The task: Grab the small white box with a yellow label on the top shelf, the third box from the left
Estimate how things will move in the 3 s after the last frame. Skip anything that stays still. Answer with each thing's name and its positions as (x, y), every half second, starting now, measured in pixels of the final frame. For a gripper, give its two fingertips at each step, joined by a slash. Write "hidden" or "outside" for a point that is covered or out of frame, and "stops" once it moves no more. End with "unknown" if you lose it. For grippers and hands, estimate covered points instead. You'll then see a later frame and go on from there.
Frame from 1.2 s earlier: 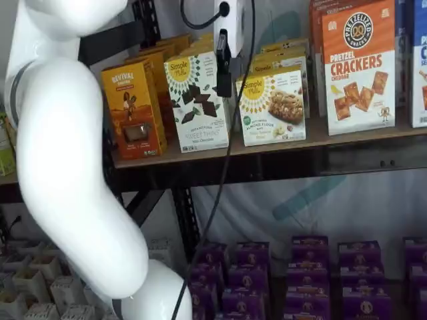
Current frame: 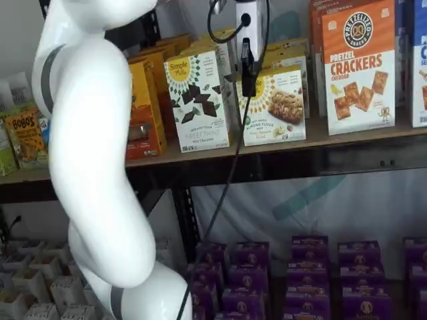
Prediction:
white and yellow almond flour bar box: (272, 107) (272, 107) (272, 107) (272, 107) (271, 107) (265, 108) (256, 111)
gripper: (250, 95)/(255, 75) (252, 104)/(258, 86) (253, 105)/(258, 91) (254, 104)/(257, 94) (254, 103)/(257, 96) (251, 101)/(254, 95) (237, 104)/(240, 98)

